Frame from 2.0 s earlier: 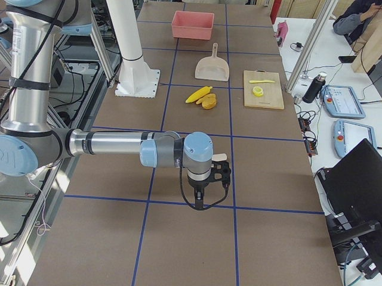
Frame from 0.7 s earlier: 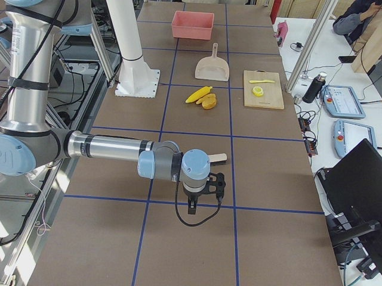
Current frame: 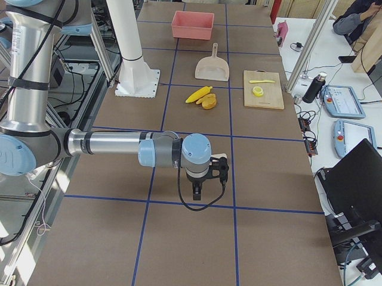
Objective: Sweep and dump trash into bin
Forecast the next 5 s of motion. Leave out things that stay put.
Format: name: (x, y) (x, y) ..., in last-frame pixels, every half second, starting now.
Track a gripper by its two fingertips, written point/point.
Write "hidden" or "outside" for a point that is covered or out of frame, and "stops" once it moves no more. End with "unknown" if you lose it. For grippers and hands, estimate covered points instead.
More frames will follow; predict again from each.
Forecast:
beige hand brush: (201, 159) (201, 159) (201, 159) (201, 159) (201, 159) (201, 159) (201, 158) (202, 154) (203, 150) (205, 142) (209, 126)
robot's left gripper: outside outside outside outside outside outside outside outside (228, 6)/(220, 12) (228, 17)/(218, 21) (220, 35)/(208, 37)
robot's right gripper: (198, 173)/(198, 194) (198, 171)/(198, 192) (196, 169)/(197, 189) (193, 156)/(194, 174) (189, 149)/(190, 165) (184, 150)/(186, 166) (183, 157)/(184, 165) (184, 159)/(184, 163) (186, 154)/(186, 158) (188, 141)/(189, 145) (193, 123)/(193, 128)

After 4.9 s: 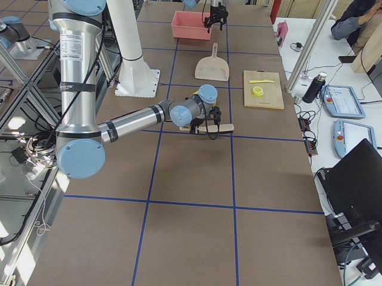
beige hand brush: (208, 129) (210, 114) (211, 100) (211, 92) (206, 100) (201, 108) (196, 107) (191, 106) (189, 105) stops
beige dustpan: (212, 66) (212, 66) (212, 66) (212, 66) (212, 66) (212, 66) (212, 66) (212, 67) (210, 71) (208, 76) (207, 78)
robot's left gripper: (222, 32)/(210, 34) (218, 41)/(206, 42) (221, 47)/(209, 47) (223, 50)/(211, 51) (222, 51)/(210, 51) (221, 52)/(210, 52) (216, 53)/(214, 53) (216, 53)/(215, 53) (218, 56)/(217, 56) (215, 62)/(214, 62) (213, 63)/(213, 63)
robot's right gripper: (192, 126)/(192, 130) (193, 115)/(193, 120) (193, 99)/(193, 104) (193, 87)/(193, 91) (189, 98)/(189, 102) (187, 105)/(187, 109) (182, 103)/(182, 108) (176, 102)/(176, 106) (175, 98)/(174, 103) (174, 95)/(173, 100) (172, 103)/(172, 107)

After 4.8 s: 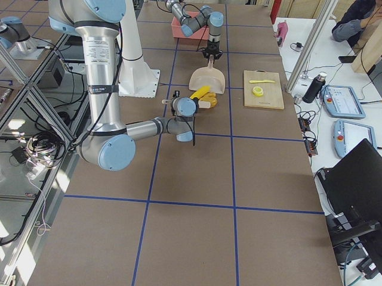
beige hand brush: (188, 104) (189, 102) (189, 99) (190, 94) (191, 88) (193, 83) (194, 81) (199, 86) (206, 95) stops
yellow corn cob: (198, 94) (197, 92) (197, 91) (195, 88) (193, 84) hidden hidden hidden (193, 84) stops
tan ginger root: (207, 97) (207, 94) (207, 91) (207, 88) (207, 85) (207, 84) stops
brown potato: (209, 102) (210, 99) (210, 96) (212, 93) (216, 91) (217, 90) stops
robot's right gripper: (173, 99)/(173, 103) (174, 102)/(174, 107) (176, 96)/(176, 100) (175, 90)/(175, 94) (177, 82)/(177, 86) (179, 78)/(178, 82) (180, 75)/(180, 79) (184, 79)/(183, 83) (190, 93)/(189, 97) (197, 94)/(196, 99) (195, 97)/(195, 101)

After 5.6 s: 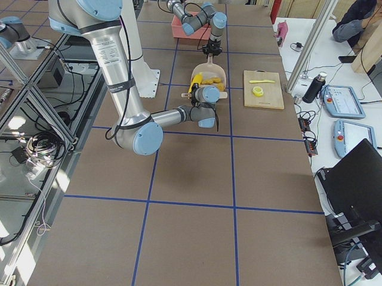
beige hand brush: (205, 96) (204, 88) (204, 86) (206, 88) (208, 90) (202, 90) (192, 89) (183, 88) (184, 86) (186, 83) (188, 80)
yellow corn cob: (195, 83) (196, 82) (196, 82) (195, 82) (195, 83) (195, 84) (196, 86) (196, 87) (199, 87) (201, 87) (204, 87)
brown potato: (218, 87) (218, 80) stops
robot's right gripper: (191, 94)/(191, 98) (189, 88)/(189, 92) (189, 78)/(189, 82) (190, 76)/(190, 80) (195, 83)/(194, 87) (190, 84)/(189, 88) (183, 77)/(181, 80) (173, 77)/(171, 80) (162, 72)/(159, 75) (169, 72)/(167, 75) (177, 71)/(175, 74)

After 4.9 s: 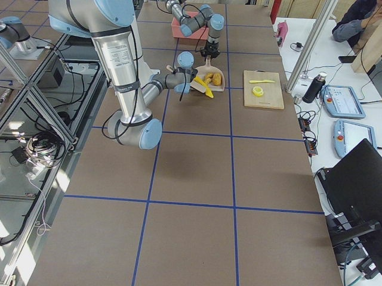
beige hand brush: (188, 81) (188, 78) (188, 74) (190, 77) (199, 81) (212, 85) (226, 89) (241, 94) (247, 100) (246, 107) (243, 115)
beige dustpan: (208, 77) (208, 77) (209, 77) (211, 78) (214, 77) (219, 65) (225, 48) (231, 32) (228, 17) (224, 9) (221, 3)
yellow corn cob: (204, 87) (206, 85) (209, 83) (211, 83) (213, 82) (219, 70) (226, 52) (232, 35) (230, 20) (227, 11) (223, 3)
tan ginger root: (208, 79) (210, 75) (212, 71) (214, 70) (216, 70) (219, 60) (225, 44) (230, 29) (228, 13) hidden hidden
brown potato: (217, 79) (218, 79) (219, 80) (221, 80) (223, 79) (227, 66) (233, 47) (238, 28) (233, 12) hidden hidden
robot's left gripper: (210, 61)/(210, 61) (210, 61)/(210, 61) (211, 62)/(211, 62) (212, 63)/(212, 63) (213, 63)/(213, 63) (213, 61)/(213, 61) (217, 45)/(217, 45) (219, 25)/(218, 25) (212, 12)/(212, 12) (205, 5)/(205, 5) outside
robot's right gripper: (176, 72)/(174, 75) (177, 67)/(175, 71) (176, 65)/(174, 69) (177, 68)/(175, 71) (183, 72)/(181, 76) (199, 72)/(197, 75) (217, 75)/(216, 79) (221, 91)/(221, 96) (226, 101)/(227, 105) (229, 112)/(231, 116) (224, 118)/(226, 122)

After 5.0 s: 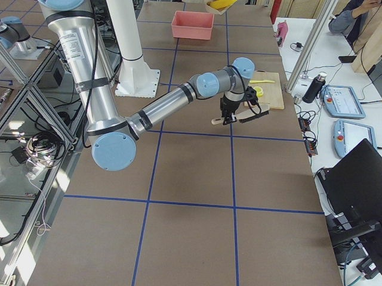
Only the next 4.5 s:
beige hand brush: (243, 116) (224, 140) (213, 151) (203, 161) (200, 159) (200, 152) (200, 149) stops
beige dustpan: (221, 3) (214, 0) (207, 0) (199, 0) (195, 0) (192, 0) (190, 0) (188, 1) (185, 2) (182, 5)
yellow corn cob: (223, 3) (217, 0) hidden hidden hidden (192, 0) (191, 0) (189, 2) (186, 4) (183, 9)
robot's right gripper: (224, 118)/(225, 123) (202, 143)/(203, 147) (181, 158)/(181, 163) (180, 160)/(180, 165) (180, 152)/(179, 157) (181, 147)/(181, 151) (184, 146)/(183, 150) (186, 142)/(185, 151) (189, 137)/(188, 152) (203, 152)/(204, 167)

